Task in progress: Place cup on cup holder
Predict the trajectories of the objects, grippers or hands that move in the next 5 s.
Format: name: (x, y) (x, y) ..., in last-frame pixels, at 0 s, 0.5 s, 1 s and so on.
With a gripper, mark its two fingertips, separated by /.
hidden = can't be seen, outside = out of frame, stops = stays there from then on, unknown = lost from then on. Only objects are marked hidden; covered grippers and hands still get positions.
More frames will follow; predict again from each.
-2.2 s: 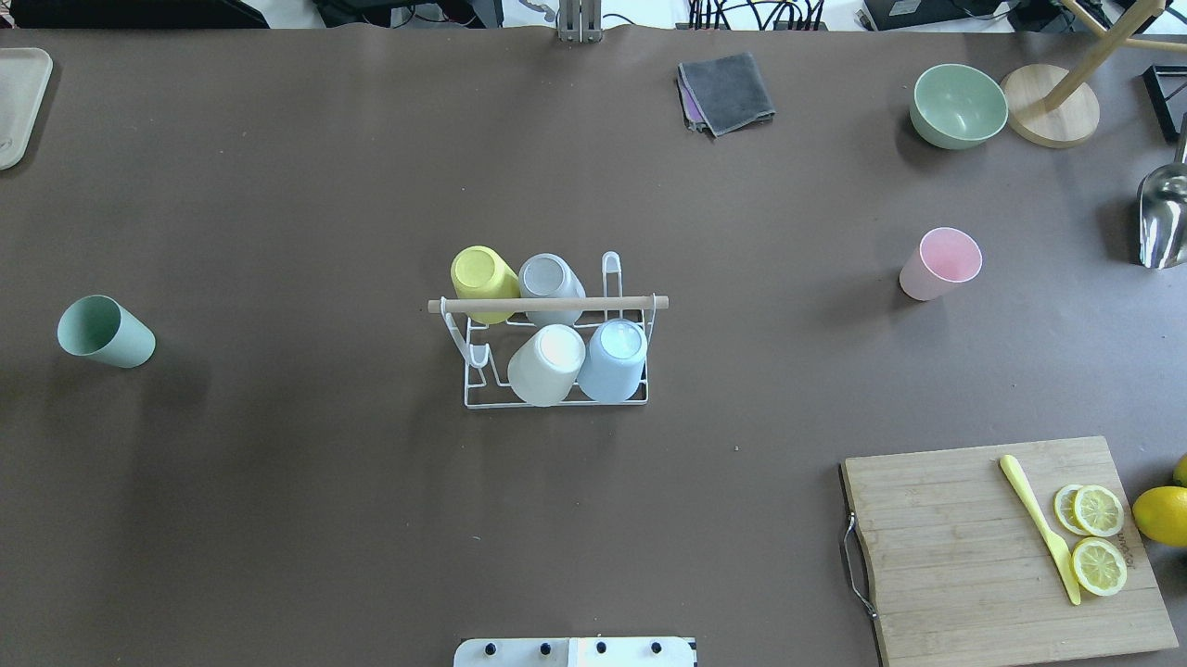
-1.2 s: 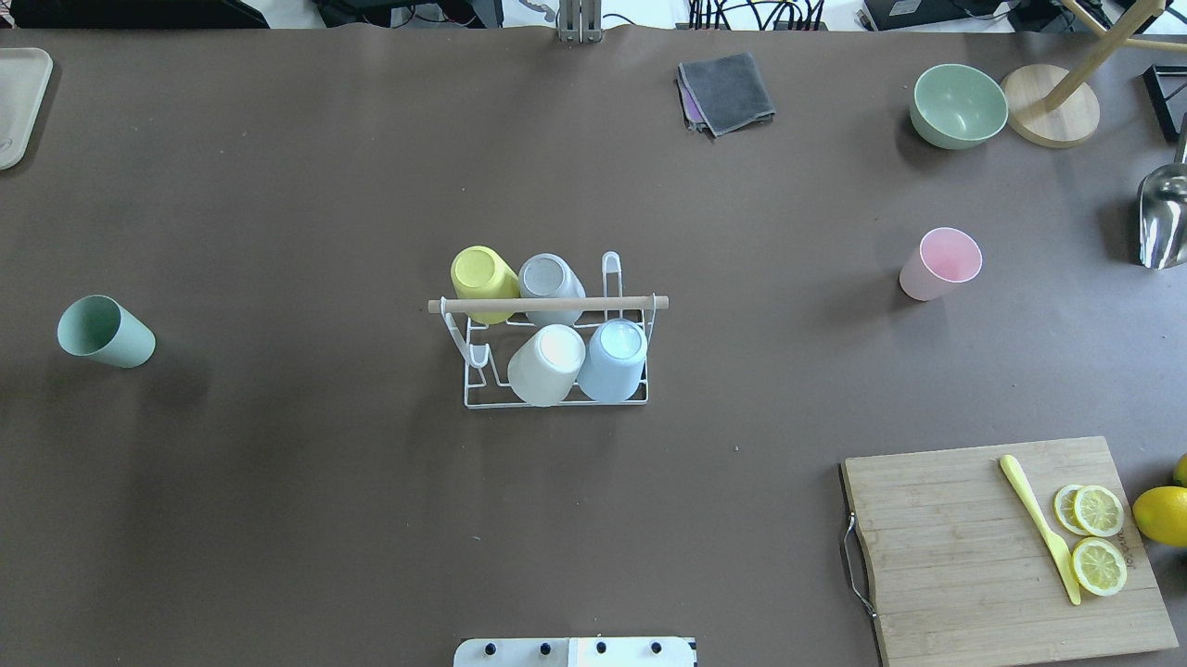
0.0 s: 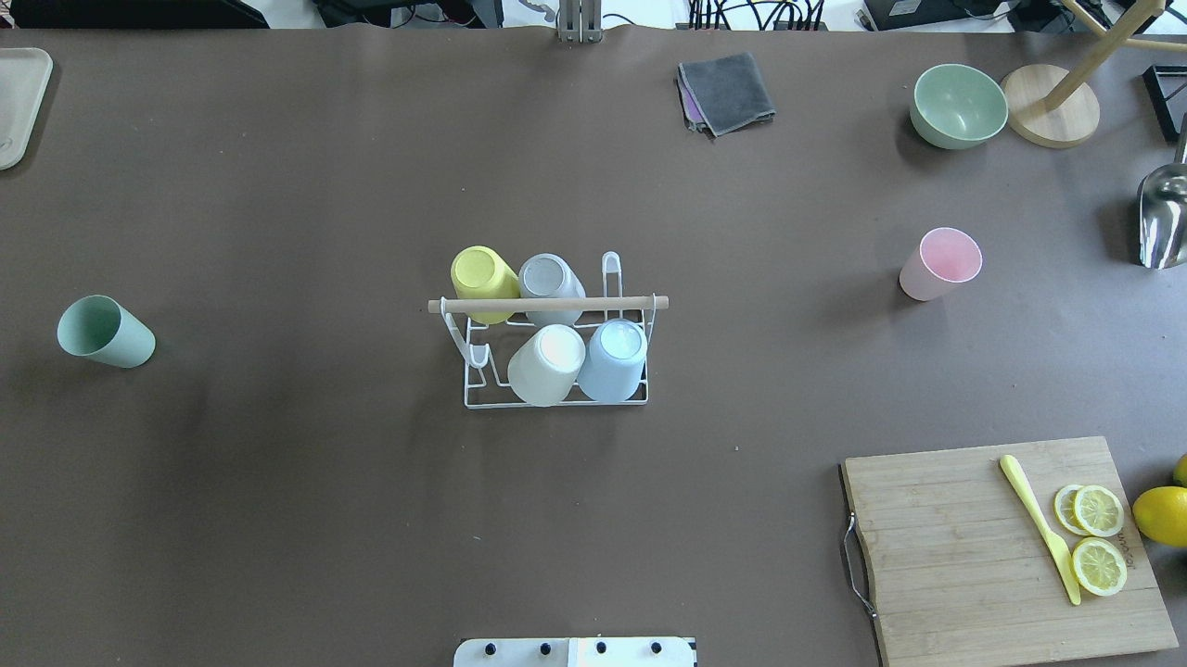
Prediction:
robot's left gripper: outside outside outside (1, 183)/(77, 193) (60, 225)/(130, 233) (67, 249)/(131, 264) (82, 254)/(139, 274) (87, 254)/(140, 279) (107, 264)/(159, 289) (112, 272)/(160, 302) (100, 268)/(147, 300)
robot's right gripper: outside outside outside outside (1140, 181)/outside (1083, 165)/(1155, 157) (997, 149)/(1065, 142) (937, 172)/(999, 165) (928, 199)/(987, 189) (899, 216)/(958, 205) (899, 235)/(957, 222)

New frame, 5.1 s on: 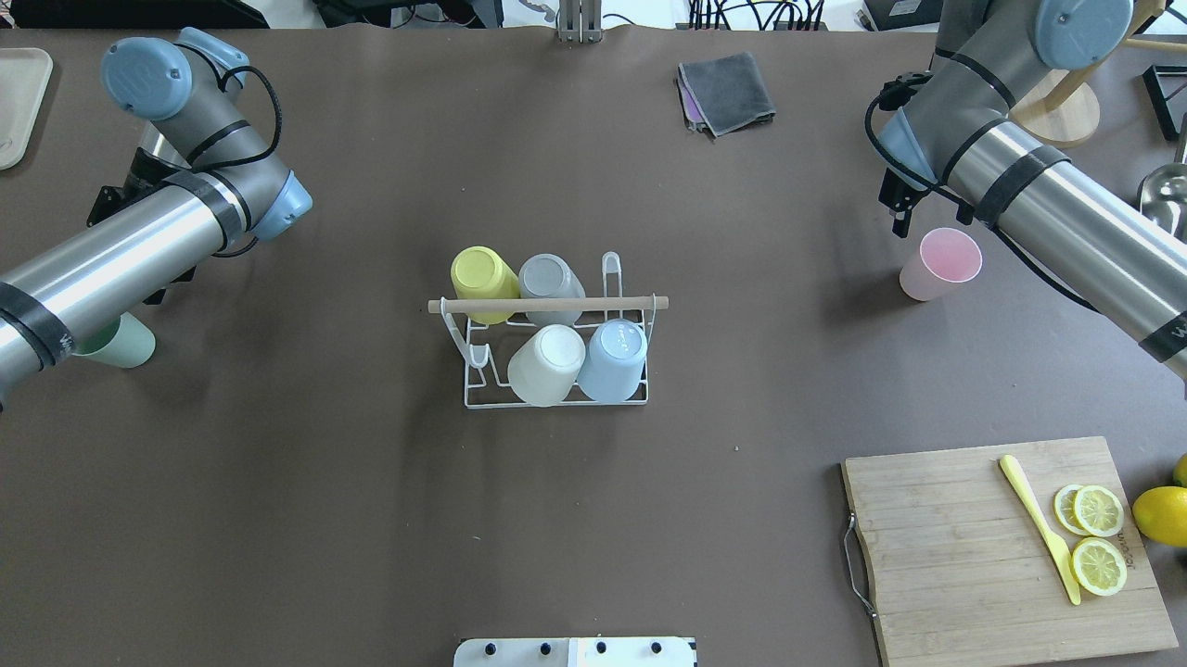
robot's left gripper: (99, 268)/(146, 301) (95, 271)/(143, 303) (87, 276)/(135, 308) (90, 286)/(139, 315) (84, 292)/(134, 319) (78, 300)/(130, 324) (76, 307)/(128, 330) (75, 312)/(128, 334) (76, 319)/(122, 338) (75, 323)/(114, 339) (68, 296)/(107, 313)
robot's right gripper: (900, 236)/(959, 224) (903, 249)/(960, 235) (897, 258)/(954, 243) (894, 259)/(950, 243) (893, 266)/(948, 249) (896, 274)/(951, 256) (901, 278)/(955, 260) (900, 278)/(955, 260) (897, 285)/(951, 267) stops

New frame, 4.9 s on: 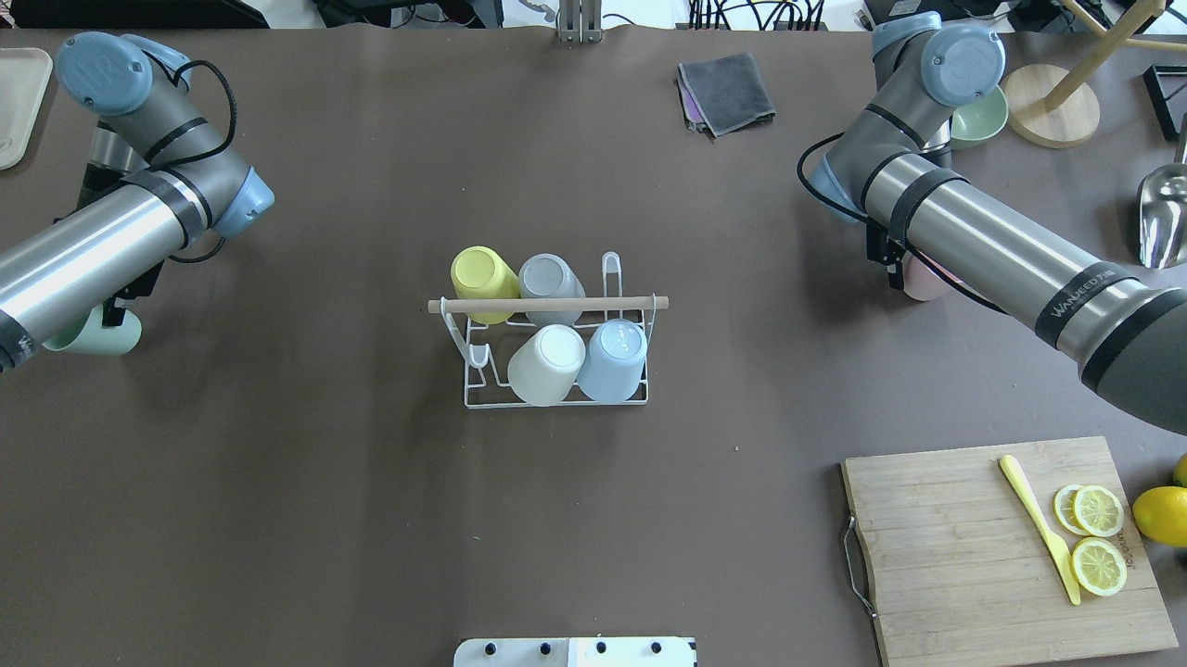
mint green cup: (91, 324) (118, 270) (182, 234) (227, 199) (253, 160) (249, 132) (284, 146) (321, 183) (355, 239) (407, 310) (419, 325)
pink cup: (938, 263) (938, 262) (932, 255) (926, 210) (915, 141) (898, 79) (887, 37) (863, 36) (822, 47) (779, 82) (734, 122)
robot's left gripper: (69, 305)/(107, 321) (94, 252)/(133, 272) (154, 217)/(192, 239) (203, 181)/(239, 207) (223, 147)/(258, 179) (220, 110)/(254, 151) (262, 130)/(300, 172) (290, 175)/(333, 217) (324, 231)/(373, 267) (385, 315)/(437, 344) (391, 329)/(443, 354)
robot's right gripper: (899, 289)/(953, 270) (903, 288)/(948, 272) (901, 279)/(942, 265) (897, 237)/(940, 223) (886, 164)/(930, 146) (861, 100)/(898, 73) (851, 62)/(887, 31) (822, 35)/(860, 7) (788, 39)/(823, 18) (751, 79)/(777, 58) (712, 121)/(731, 98)

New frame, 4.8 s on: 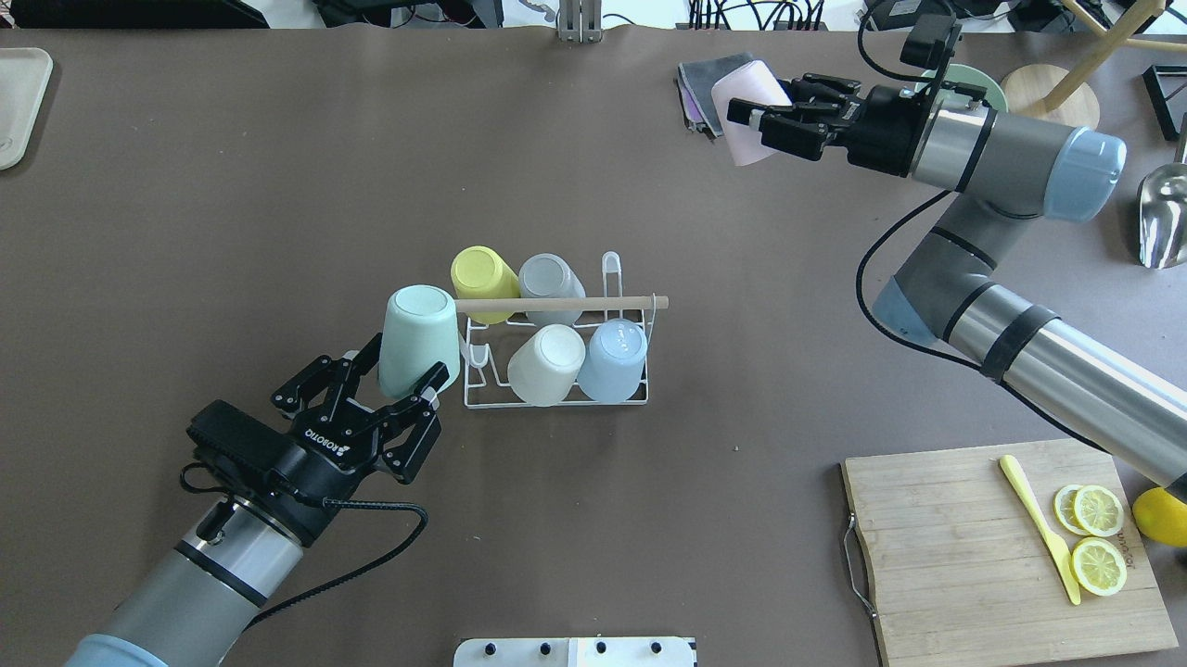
mint green cup: (419, 341) (422, 307) (436, 295) (444, 285) (445, 285) (450, 308) (458, 328) stops
pink cup: (753, 113) (708, 133) (675, 141) (659, 153) (648, 166) (633, 179) (616, 199) (614, 210) (614, 223) (609, 229) (605, 234)
yellow cup: (486, 283) (486, 280) (487, 265) (488, 256) stops
white cup: (547, 365) (545, 363) (536, 351) (532, 344) stops
robot's left gripper: (390, 338)/(443, 365) (392, 304)/(445, 325) (405, 295)/(458, 313) (416, 284)/(471, 300) (416, 285)/(470, 300) (402, 288)/(478, 310) (398, 285)/(476, 307) (382, 277)/(463, 298) (355, 259)/(438, 281) (337, 184)/(420, 211) (314, 128)/(396, 154)
robot's right gripper: (727, 109)/(749, 87) (684, 128)/(702, 104) (653, 138)/(673, 112) (638, 148)/(661, 121) (631, 160)/(653, 133) (611, 171)/(634, 143) (593, 197)/(617, 167) (590, 209)/(615, 178) (590, 223)/(615, 192) (586, 228)/(611, 198) (580, 235)/(606, 204)

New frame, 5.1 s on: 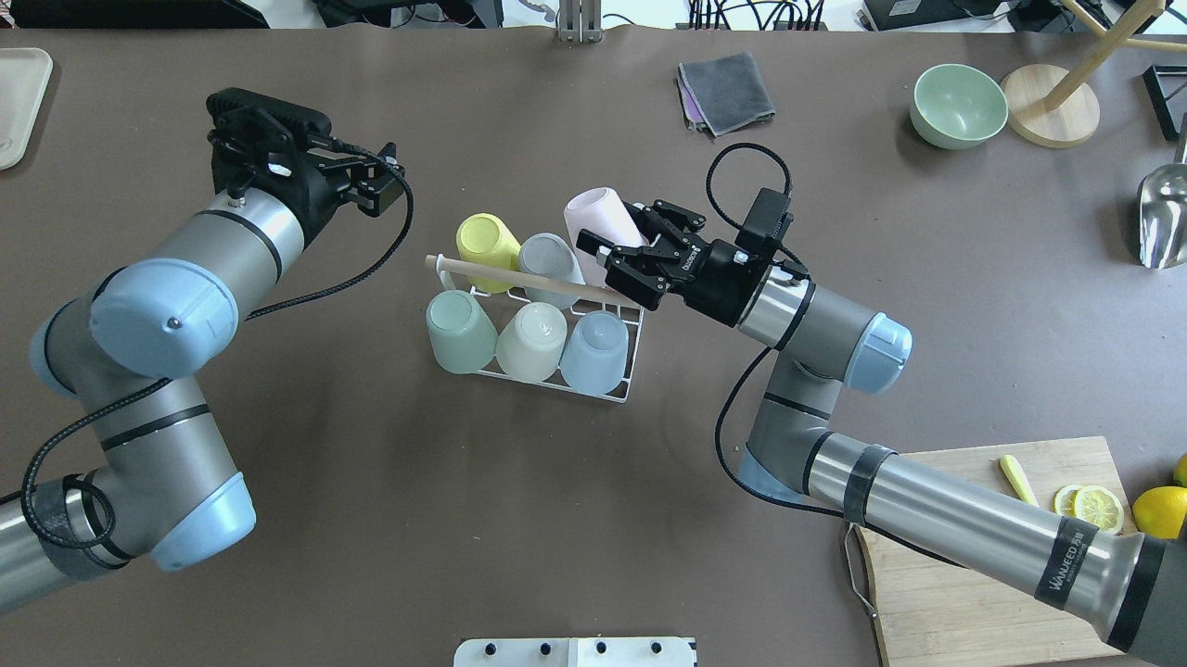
pink cup: (605, 235) (605, 238) (605, 245) (608, 258) (610, 265) stops
robot's left gripper: (309, 124)/(391, 149) (252, 110)/(333, 127) (91, 124)/(177, 118) outside outside outside outside outside outside outside outside
robot's right gripper: (580, 236)/(605, 205) (580, 240)/(604, 209) (580, 239)/(606, 208) (586, 240)/(620, 198) (594, 217)/(628, 175) (615, 141)/(653, 101) (652, 40)/(700, 5) outside (787, 17)/(847, 2) (862, 94)/(935, 84) (1065, 151)/(1143, 136)

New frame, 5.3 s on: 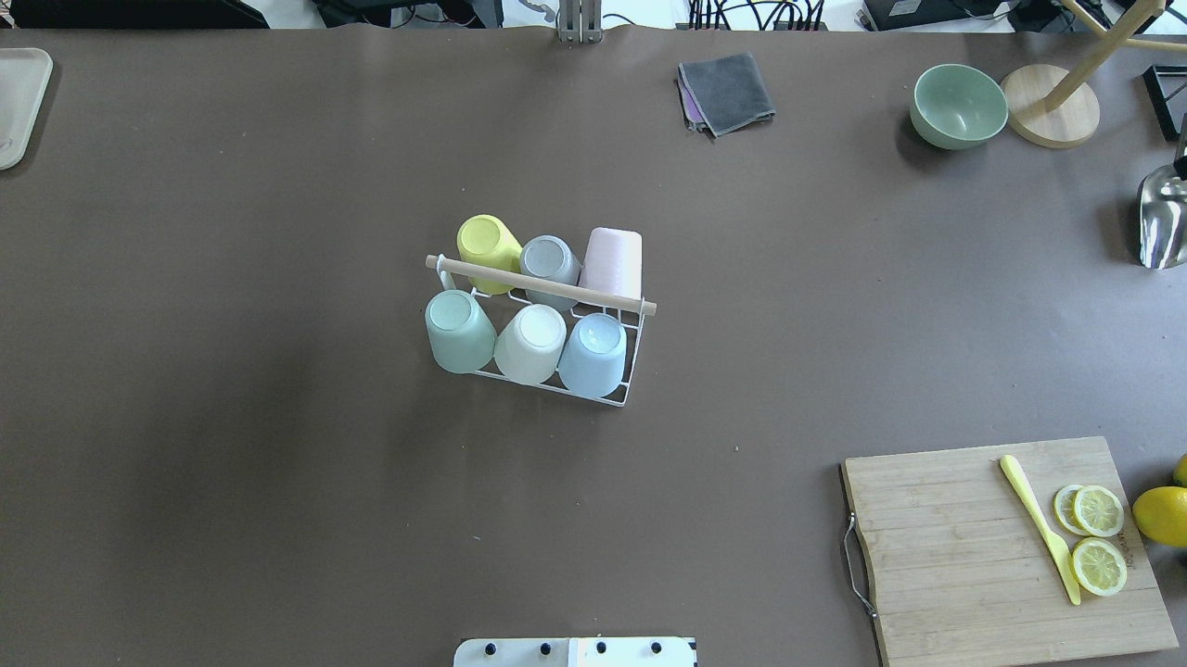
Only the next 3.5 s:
robot's right gripper: (1183, 173)/outside outside outside stops

